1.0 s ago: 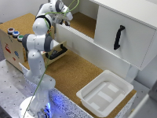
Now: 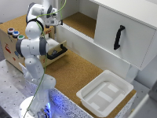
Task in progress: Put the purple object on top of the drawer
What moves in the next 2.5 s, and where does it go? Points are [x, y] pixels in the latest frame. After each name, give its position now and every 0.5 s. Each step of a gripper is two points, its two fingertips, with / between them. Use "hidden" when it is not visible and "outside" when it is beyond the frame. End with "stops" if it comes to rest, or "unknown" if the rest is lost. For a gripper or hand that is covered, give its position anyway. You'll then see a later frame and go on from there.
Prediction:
gripper: [50, 23]/[47, 23] [43, 25]/[40, 25] [40, 25]/[38, 26] [41, 24]/[36, 25] [44, 20]/[36, 22] [52, 23]/[44, 24]

